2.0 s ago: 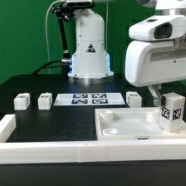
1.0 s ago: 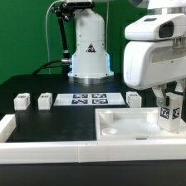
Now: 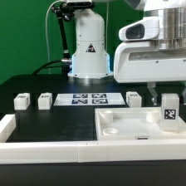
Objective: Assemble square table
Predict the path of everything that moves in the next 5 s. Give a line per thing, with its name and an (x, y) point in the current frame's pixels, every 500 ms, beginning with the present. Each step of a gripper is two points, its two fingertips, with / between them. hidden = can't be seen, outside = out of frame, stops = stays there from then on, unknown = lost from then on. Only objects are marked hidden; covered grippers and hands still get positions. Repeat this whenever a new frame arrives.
gripper: (162, 104)/(179, 104) (163, 102)/(178, 105) (162, 101)/(183, 107) (160, 99)/outside (157, 102)/outside (160, 106)/outside (160, 107)/(182, 100) (165, 105)/(176, 102) (164, 104)/(178, 103) (163, 104)/(179, 104) (163, 103)/(178, 106)

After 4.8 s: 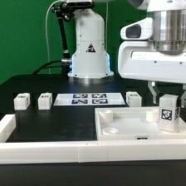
gripper: (163, 103)/(178, 105) (164, 103)/(177, 106) (159, 101)/outside (155, 103)/outside (154, 106)/outside (159, 107)/outside (158, 109)/(180, 103) (163, 107)/(175, 104) (161, 106)/(176, 105) (161, 105)/(177, 106) (162, 104)/(175, 107)

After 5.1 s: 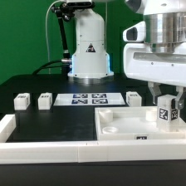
gripper: (162, 104)/(175, 107) (166, 104)/(172, 107) (164, 102)/(178, 109) (161, 101)/outside (158, 103)/outside (158, 105)/outside (151, 106)/(184, 102) (160, 105)/(175, 103) (161, 104)/(176, 104) (162, 103)/(176, 105) (165, 103)/(175, 105)

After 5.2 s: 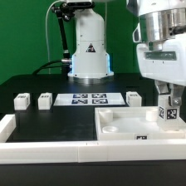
white table leg: (169, 114) (168, 113) (166, 113) stops
gripper: (166, 102)/(175, 105) (171, 102)/(172, 105) (173, 101)/(170, 106) (174, 97)/(178, 105) (166, 94)/(180, 98) (166, 94)/(181, 99) (151, 94)/(177, 96) (151, 93)/(177, 94) (141, 92)/(174, 90) (139, 92)/(172, 90) (142, 92)/(173, 87)

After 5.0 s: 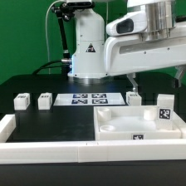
gripper: (142, 92)/(173, 87) (142, 94)/(172, 89) (136, 95)/(164, 91) (130, 93)/(157, 90) (127, 93)/(152, 90) (127, 93)/(151, 91) (128, 92)/(152, 89) (129, 91)/(153, 88) (123, 92)/(146, 90) (122, 95)/(144, 93) (121, 98)/(143, 96)

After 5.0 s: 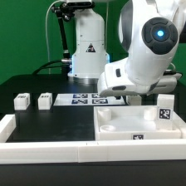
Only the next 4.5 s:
white table leg: (134, 99) (132, 99) (131, 95) (129, 76) (128, 77) (127, 72) (127, 67) (122, 68) (115, 70) (112, 73)
gripper: (121, 98)/(143, 96) (126, 98)/(136, 97) (125, 97)/(135, 96) (123, 71)/(134, 70) (122, 77)/(133, 75) (123, 64)/(135, 62) (121, 64)/(133, 63) (114, 64)/(128, 64) (108, 65)/(121, 66) (104, 71)/(119, 71)

